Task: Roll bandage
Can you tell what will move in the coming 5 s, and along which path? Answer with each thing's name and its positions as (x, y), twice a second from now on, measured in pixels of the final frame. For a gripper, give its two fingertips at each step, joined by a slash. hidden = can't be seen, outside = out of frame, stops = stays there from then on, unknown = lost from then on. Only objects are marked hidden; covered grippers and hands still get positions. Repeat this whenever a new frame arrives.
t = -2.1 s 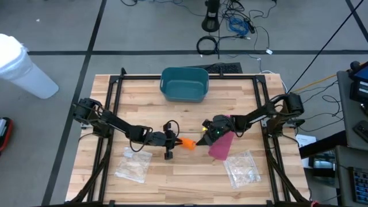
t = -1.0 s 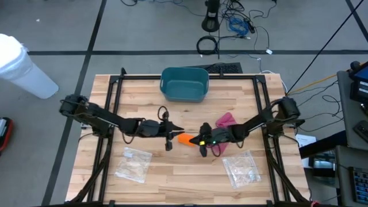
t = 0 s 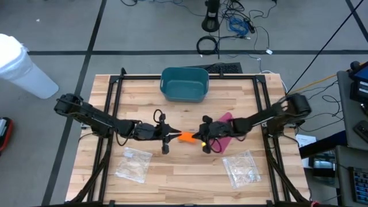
clear plastic bag: (241, 169) (241, 169) (241, 169) (239, 169) (232, 169) (220, 161) (210, 143) (206, 127) (204, 121) (201, 116) (200, 115)
robot's left gripper: (181, 131)/(182, 134) (181, 139)/(181, 142) (184, 142)/(184, 145) (184, 139)/(185, 141) (187, 134)/(188, 136) (191, 129)/(192, 132) (194, 124)/(195, 126) (197, 123)/(198, 127) (195, 115)/(196, 119) stops
robot's right gripper: (192, 136)/(192, 136) (234, 150)/(236, 145) (249, 163)/(253, 158) (251, 166)/(254, 162) (243, 161)/(243, 161) (223, 145)/(223, 145) (208, 137)/(208, 137) (206, 121)/(206, 121) (199, 119)/(199, 119) (199, 112)/(199, 112) (199, 113)/(199, 113)

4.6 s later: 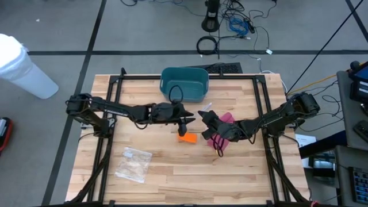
clear plastic bag: (200, 114) (200, 115) (200, 116) (200, 115) (199, 113) (198, 111) (195, 112) (188, 115) (186, 119) stops
robot's left gripper: (193, 115)/(195, 119) (194, 112)/(196, 116) (194, 112)/(196, 116) (195, 114)/(196, 119) (195, 115)/(195, 115) (192, 115)/(192, 115) (188, 108)/(188, 108) (181, 114)/(181, 114) (182, 118)/(182, 118) (182, 120)/(182, 120) (179, 113)/(179, 113)
robot's right gripper: (199, 112)/(199, 112) (199, 113)/(199, 113) (199, 113)/(199, 113) (198, 113)/(198, 113) (198, 113)/(198, 113) (199, 114)/(199, 114) (199, 126)/(199, 126) (196, 128)/(196, 128) (190, 125)/(188, 120) (190, 119)/(190, 119) (191, 125)/(191, 125)

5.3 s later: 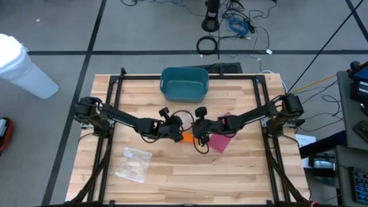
robot's left gripper: (181, 119)/(181, 119) (178, 114)/(178, 114) (178, 123)/(178, 123) (182, 129)/(182, 129) (185, 131)/(185, 131) (185, 128)/(185, 128) (189, 132)/(189, 132) (191, 127)/(191, 127) (185, 124)/(185, 124) stops
robot's right gripper: (191, 125)/(191, 124) (195, 138)/(195, 130) (192, 136)/(193, 129) (187, 138)/(188, 137) (189, 129)/(189, 129) (191, 129)/(191, 129) (191, 123)/(191, 123) (191, 125)/(191, 125) (192, 130)/(192, 130) (190, 138)/(190, 134) (190, 147)/(190, 137)

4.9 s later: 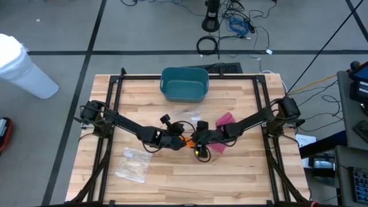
orange bandage roll: (187, 142) (187, 142) (187, 142) (186, 143) (187, 133) (187, 131) (187, 130) stops
clear plastic bag: (186, 121) (184, 121) (183, 121) (182, 120) (180, 121) (179, 121) (178, 120) (177, 121) (176, 122) stops
robot's left gripper: (183, 124)/(183, 124) (183, 124)/(183, 124) (183, 124)/(183, 124) (178, 124)/(178, 124) (178, 126)/(178, 126) (179, 127)/(179, 127) (182, 128)/(182, 128) (182, 130)/(182, 130) (184, 130)/(184, 130) (186, 132)/(186, 132) (187, 133)/(187, 133)
robot's right gripper: (191, 147)/(191, 136) (188, 145)/(189, 136) (189, 145)/(190, 139) (191, 145)/(191, 142) (191, 135)/(192, 133) (191, 132)/(193, 129) (192, 132)/(193, 129) (193, 128)/(194, 126) (188, 128)/(189, 126) (187, 131)/(188, 129) (187, 133)/(188, 128)

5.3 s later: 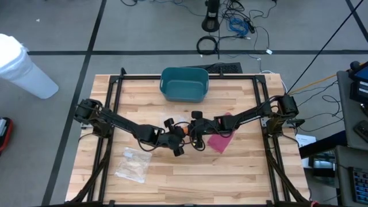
orange bandage roll: (185, 129) (187, 129) (190, 133) (193, 135) (191, 136) (190, 136) (189, 135) (193, 132) (197, 129) (199, 116) (201, 114)
clear plastic bag: (175, 125) (181, 126) (188, 130) (193, 133) (193, 135) (193, 135) (193, 134) (195, 133) (198, 129) (199, 115) (201, 112)
robot's left gripper: (185, 134)/(185, 134) (186, 134)/(186, 134) (187, 135)/(187, 135) (187, 133)/(187, 133) (186, 131)/(186, 131) (185, 132)/(185, 132) (185, 134)/(185, 134) (186, 126)/(186, 126) (193, 123)/(193, 123) (195, 113)/(196, 113) (197, 113)/(198, 114)
robot's right gripper: (185, 134)/(185, 129) (187, 134)/(189, 128) (191, 136)/(193, 130) (205, 127)/(206, 120) (208, 136)/(207, 128) (203, 138)/(203, 131) (205, 129)/(205, 129) (206, 128)/(208, 125) (209, 136)/(211, 133) (212, 130)/(214, 126) (203, 133)/(205, 124)

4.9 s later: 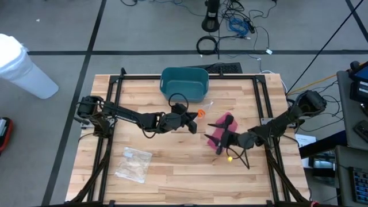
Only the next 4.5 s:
orange bandage roll: (201, 114) (201, 115) (201, 116) (200, 118) (202, 125) (209, 145) (211, 155) (209, 153) (211, 154) (214, 155)
clear plastic bag: (201, 112) (201, 113) (201, 114) (202, 116) (205, 123) (213, 139) (215, 147) (213, 149) (215, 152) (218, 156)
robot's left gripper: (197, 113)/(197, 113) (198, 115)/(199, 115) (199, 117)/(200, 118) (201, 121)/(201, 121) (201, 130)/(201, 130) (196, 127)/(196, 131) (202, 132)/(201, 136) (202, 132)/(201, 136) (200, 132)/(200, 136) (197, 133)/(197, 137)
robot's right gripper: (205, 134)/(208, 124) (200, 123)/(200, 117) (200, 121)/(200, 120) (203, 124)/(203, 124) (206, 130)/(206, 130) (214, 144)/(214, 144) (215, 152)/(215, 152) (213, 154)/(213, 154) (223, 157)/(222, 154) (237, 172)/(240, 166)

